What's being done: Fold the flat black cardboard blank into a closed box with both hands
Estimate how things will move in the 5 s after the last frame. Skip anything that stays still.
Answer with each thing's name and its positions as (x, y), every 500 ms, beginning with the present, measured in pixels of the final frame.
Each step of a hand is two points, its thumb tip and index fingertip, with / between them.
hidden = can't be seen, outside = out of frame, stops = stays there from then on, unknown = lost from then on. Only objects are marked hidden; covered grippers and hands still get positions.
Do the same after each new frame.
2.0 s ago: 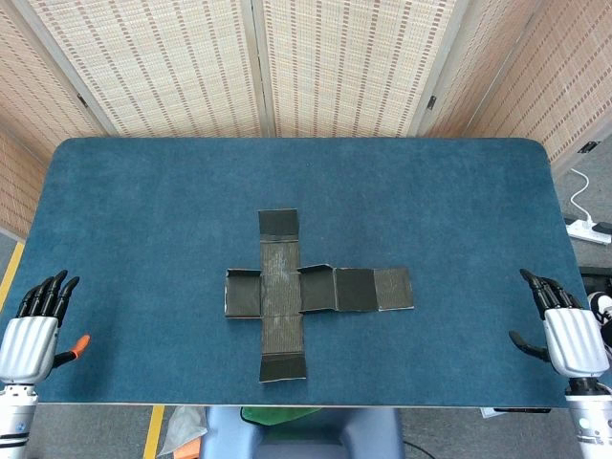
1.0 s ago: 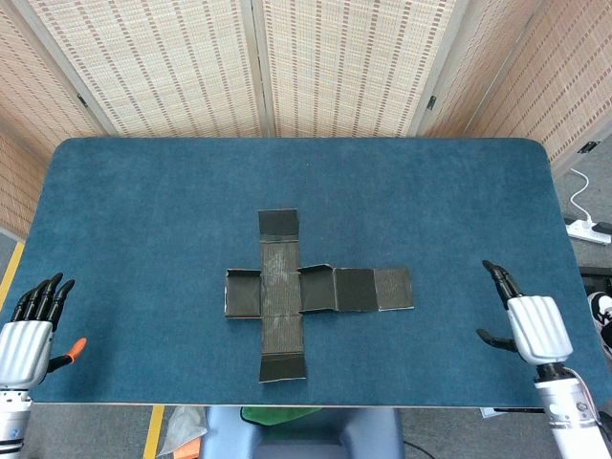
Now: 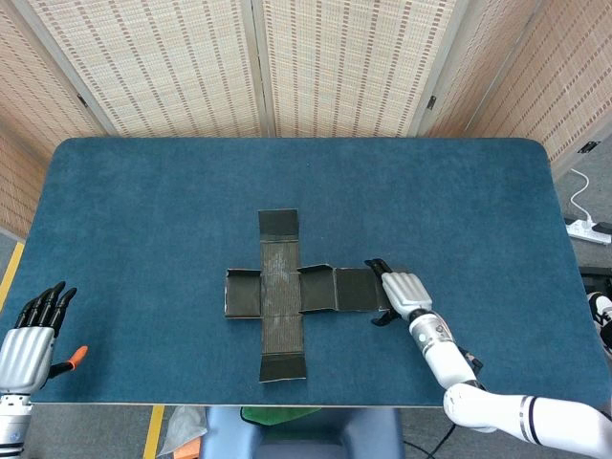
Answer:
black cardboard box: (305, 293) (305, 293) (304, 294) (299, 292) (295, 294) (289, 297) (285, 300) (287, 302) (284, 306) (280, 305) (272, 299)
left robot hand: (86, 347)/(76, 290) (87, 347)/(77, 290) (89, 346)/(79, 289) (131, 308)/(129, 254) (185, 293)/(196, 240) (202, 297)/(212, 245) (222, 315)/(237, 255) (245, 321)/(261, 262) (253, 336)/(268, 277) (258, 342)/(262, 285) (254, 337)/(252, 286)
right robot hand: (373, 321)/(366, 262) (355, 318)/(346, 262) (348, 314)/(341, 266) (341, 311)/(334, 263) (338, 309)/(326, 261) (336, 310)/(320, 262) (326, 308)/(309, 265) (304, 303)/(284, 270) (285, 303)/(267, 277) (276, 299)/(255, 276) (289, 294)/(263, 263)

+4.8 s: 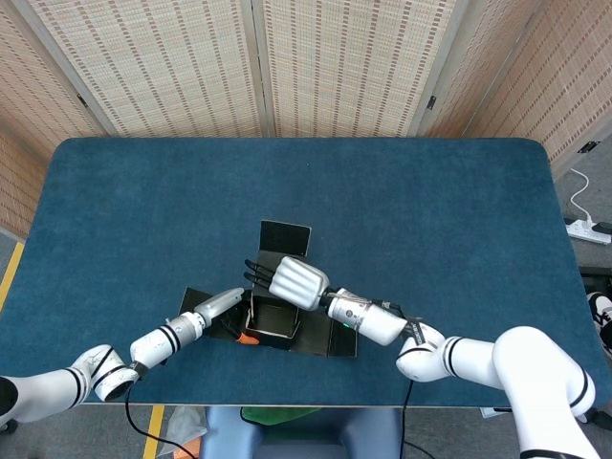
black cardboard box: (277, 306) (263, 290) (249, 271) (244, 262) (244, 270) (244, 273) (247, 281) (263, 296) (265, 300) stops
left robot hand: (258, 342)/(258, 291) (248, 330)/(244, 279) (237, 314)/(228, 266) (235, 306)/(224, 259) (242, 317)/(234, 264) (246, 324)/(240, 269) (244, 332)/(243, 275) (255, 345)/(259, 292) (258, 346)/(265, 296) (257, 350)/(264, 296) (258, 351)/(264, 297)
right robot hand: (271, 299)/(245, 274) (316, 287)/(290, 247) (363, 277)/(344, 221) (356, 279)/(357, 211) (311, 279)/(312, 209) (283, 287)/(268, 226) (271, 307)/(238, 280) (278, 328)/(256, 309) (282, 340)/(260, 324) (286, 340)/(265, 327) (283, 344)/(261, 331)

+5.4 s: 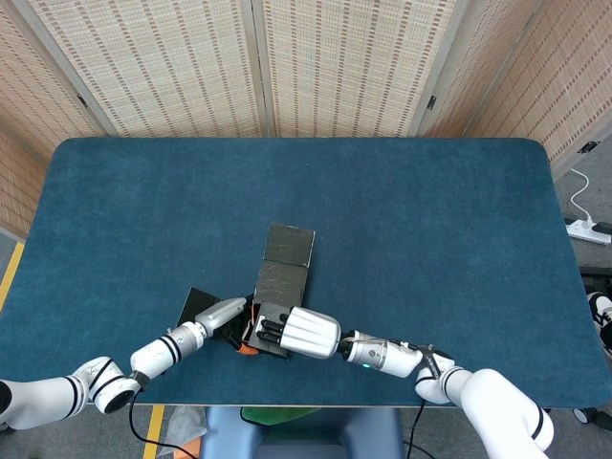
black cardboard box: (266, 301) (265, 301) (265, 300) (265, 300) (265, 301) (265, 301) (268, 300) (272, 299) (272, 300) (275, 295) (279, 292)
left robot hand: (258, 352)/(265, 297) (257, 351)/(264, 295) (256, 352)/(262, 295) (255, 353)/(262, 295) (254, 353)/(262, 296) (255, 354)/(263, 297) (258, 353)/(266, 297) (259, 351)/(267, 296) (261, 352)/(268, 297) (258, 346)/(266, 293) (249, 338)/(255, 279)
right robot hand: (281, 346)/(257, 334) (283, 342)/(261, 327) (285, 340)/(266, 325) (286, 341)/(268, 328) (286, 343)/(270, 331) (285, 345)/(271, 334) (283, 347)/(268, 335) (285, 349)/(270, 335) (287, 351)/(275, 339) (293, 347)/(279, 332) (310, 341)/(284, 314)

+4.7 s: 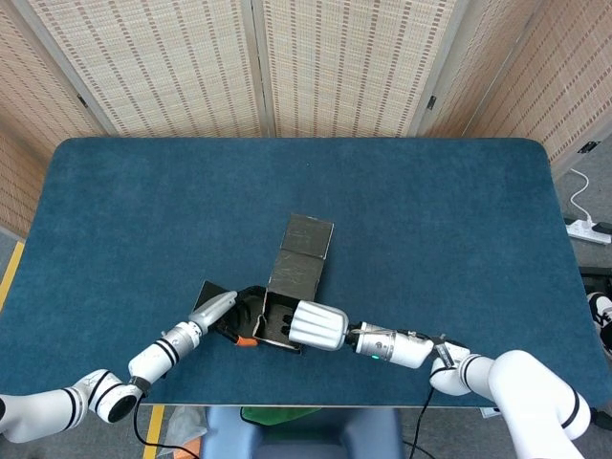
black cardboard box: (277, 292) (279, 292) (280, 292) (280, 292) (253, 286) (253, 286) (249, 284) (257, 253) (261, 231) (270, 242) (277, 265)
left robot hand: (256, 342)/(265, 290) (244, 334)/(249, 273) (232, 330)/(233, 262) (229, 328)/(229, 259) (226, 322)/(223, 253) (218, 318)/(214, 249) (212, 318)/(208, 250) (213, 338)/(213, 296) (224, 359)/(230, 333) (229, 319)/(220, 282) (229, 302)/(237, 277)
right robot hand: (297, 345)/(282, 330) (319, 338)/(286, 303) (353, 352)/(340, 293) (330, 367)/(318, 309) (299, 342)/(290, 284) (293, 343)/(293, 283) (273, 339)/(284, 279) (271, 307)/(292, 259) (273, 285)/(302, 246) (293, 301)/(318, 258) (287, 328)/(308, 279)

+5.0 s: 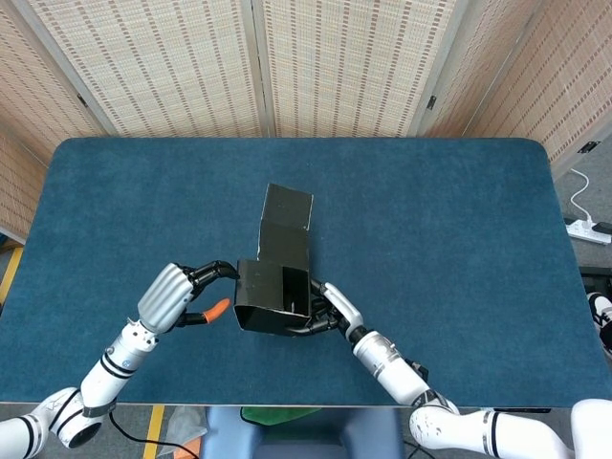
black cardboard box: (277, 267) (272, 274) (272, 274) (272, 275) (271, 276) (270, 278) (269, 270) (273, 261) stops
left robot hand: (229, 301)/(238, 276) (238, 310)/(251, 288) (247, 315)/(264, 302) (250, 320)/(267, 305) (248, 326)/(268, 310) (247, 327)/(263, 310) (243, 322)/(273, 302) (237, 321)/(258, 282) (227, 323)/(236, 266) (222, 322)/(227, 262) (236, 321)/(239, 265)
right robot hand: (287, 330)/(307, 280) (284, 341)/(297, 285) (285, 341)/(295, 286) (285, 338)/(295, 286) (284, 341)/(294, 289) (285, 342)/(293, 288) (282, 334)/(292, 281) (286, 324)/(296, 273) (284, 333)/(295, 276) (304, 336)/(307, 273) (320, 323)/(323, 252)

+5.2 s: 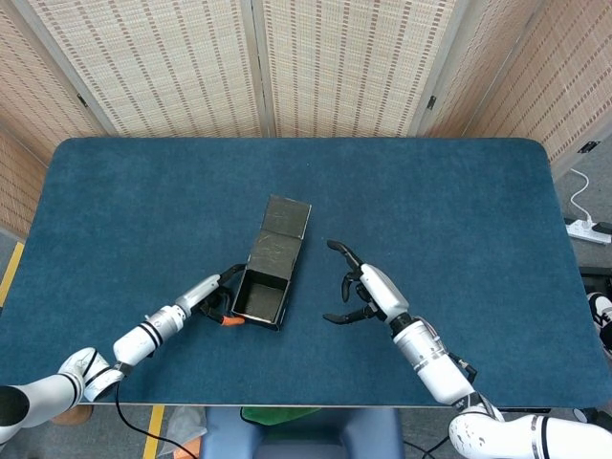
black cardboard box: (273, 264) (273, 264) (267, 258) (260, 273) (252, 301) (252, 303) (247, 303) (246, 303) (247, 299) (245, 292) (245, 291)
left robot hand: (244, 321)/(246, 266) (250, 322)/(246, 269) (249, 318)/(241, 267) (246, 323)/(242, 268) (240, 323)/(244, 269) (234, 319)/(234, 266) (229, 322)/(232, 261) (213, 325)/(216, 265) (199, 324)/(201, 264) stops
right robot hand: (323, 316)/(328, 243) (329, 316)/(334, 248) (329, 304)/(335, 257) (288, 276)/(295, 240) (261, 276)/(261, 235) (263, 311)/(247, 250) (264, 315)/(242, 254) (256, 319)/(234, 262) (256, 316)/(235, 279) (255, 316)/(238, 293) (256, 316)/(241, 296)

